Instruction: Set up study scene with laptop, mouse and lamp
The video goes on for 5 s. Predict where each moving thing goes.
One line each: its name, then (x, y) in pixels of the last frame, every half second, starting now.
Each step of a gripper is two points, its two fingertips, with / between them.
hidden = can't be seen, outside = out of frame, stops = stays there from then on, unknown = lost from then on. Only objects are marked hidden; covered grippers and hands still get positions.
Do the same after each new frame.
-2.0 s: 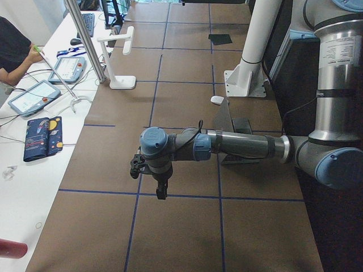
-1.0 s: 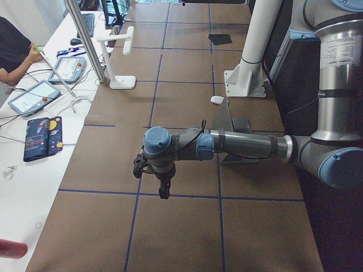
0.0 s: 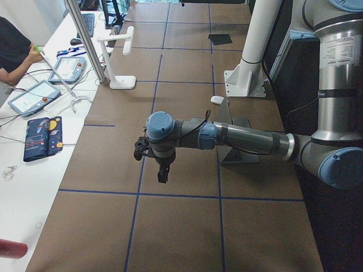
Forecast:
robot's left gripper: (169, 172)/(175, 153) (177, 144)/(186, 129) (187, 126)/(198, 113) (198, 120)/(211, 110) (207, 117)/(223, 109) (216, 118)/(231, 111) (219, 118)/(234, 110) (219, 119)/(232, 109) (214, 122)/(226, 111) (213, 123)/(226, 112) (216, 124)/(230, 115)

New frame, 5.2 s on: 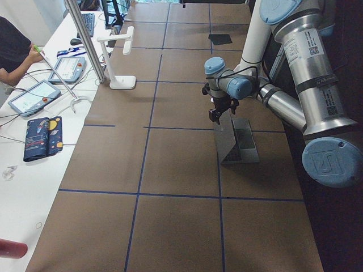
grey open laptop: (233, 138) (233, 138) (233, 138) (228, 134) (220, 130) (211, 125) (198, 117) (185, 107) (173, 97) (166, 92) (161, 89)
robot's left gripper: (219, 124)/(233, 114) (224, 124)/(237, 115) (226, 124)/(236, 117) (226, 122)/(229, 120) (216, 114)/(217, 114) (199, 109)/(200, 108) (180, 97)/(181, 97) (165, 84)/(165, 84) (154, 76)/(155, 76) (150, 71)/(150, 71) (146, 69)/(146, 69)

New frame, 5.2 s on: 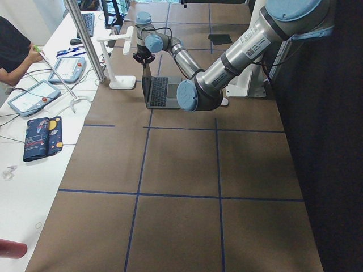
robot's left gripper: (145, 68)/(146, 68) (142, 68)/(147, 68) (142, 63)/(156, 64) (147, 71)/(162, 68) (160, 84)/(173, 77) (168, 91)/(180, 82) (174, 91)/(183, 80) (180, 92)/(186, 79) (181, 92)/(186, 79) stops
robot's right gripper: (186, 8)/(184, 4) (186, 8)/(184, 4) (186, 8)/(184, 5) (187, 9)/(185, 6) (185, 20)/(185, 16) (195, 26)/(197, 23) (205, 30)/(207, 26) (209, 34)/(211, 29) (211, 36)/(213, 32) (213, 37)/(214, 34) (213, 36)/(213, 36)

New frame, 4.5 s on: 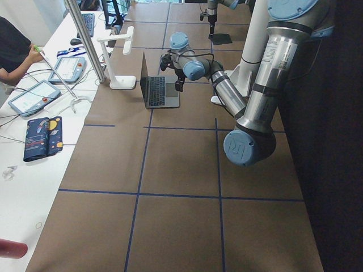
black mouse pad: (220, 39) (219, 41) (208, 45) (191, 49) (175, 56) (164, 60) stops
robot's left gripper: (182, 91)/(187, 78) (182, 91)/(188, 78) (192, 91)/(196, 78) (193, 90)/(197, 77) (194, 90)/(198, 78) (196, 89)/(200, 76) (200, 90)/(205, 78) (207, 92)/(212, 81) (217, 99)/(222, 89) (218, 101)/(223, 91) (217, 102)/(222, 93)
robot's right gripper: (213, 37)/(214, 34) (213, 36)/(213, 36) (204, 39)/(204, 39) (186, 44)/(186, 44) (165, 51)/(165, 51) (158, 53)/(158, 53) (157, 54)/(158, 54) (153, 43)/(158, 41) (157, 30)/(161, 29) (167, 25)/(170, 24) (170, 23)/(172, 22)

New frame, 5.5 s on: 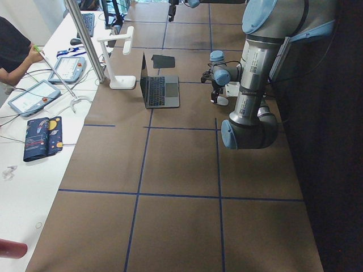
white computer mouse: (220, 100) (220, 100) (220, 100) (218, 97) (216, 92) (206, 83) (193, 72) (179, 61) (170, 57) (166, 57) (165, 59)
robot's left gripper: (216, 103)/(222, 94) (216, 104)/(222, 95) (216, 105)/(221, 97) (217, 105)/(221, 98) (214, 96)/(218, 90) (201, 80)/(205, 74) (186, 72)/(189, 66) (175, 64)/(178, 58) (168, 59)/(170, 54) (164, 61)/(166, 56) (163, 64)/(165, 58)

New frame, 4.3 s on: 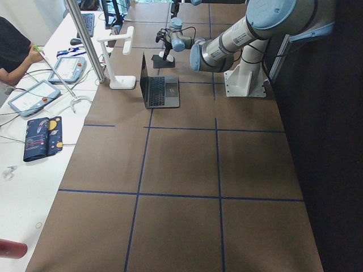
robot's left gripper: (165, 60)/(167, 55) (163, 63)/(165, 58) (163, 62)/(165, 57) (164, 61)/(165, 56) (164, 61)/(166, 54) (164, 56)/(167, 47) (164, 50)/(167, 41) (167, 50)/(170, 40) (171, 54)/(174, 43) (172, 64)/(177, 54) (165, 84)/(171, 72)
robot's right gripper: (173, 19)/(175, 18) (174, 20)/(177, 19) (174, 20)/(177, 19) (174, 20)/(177, 19) (174, 19)/(177, 18) (174, 19)/(177, 18) (175, 18)/(178, 17) (177, 16)/(179, 15) (177, 15)/(180, 15) (177, 14)/(180, 13) (177, 12)/(179, 10)

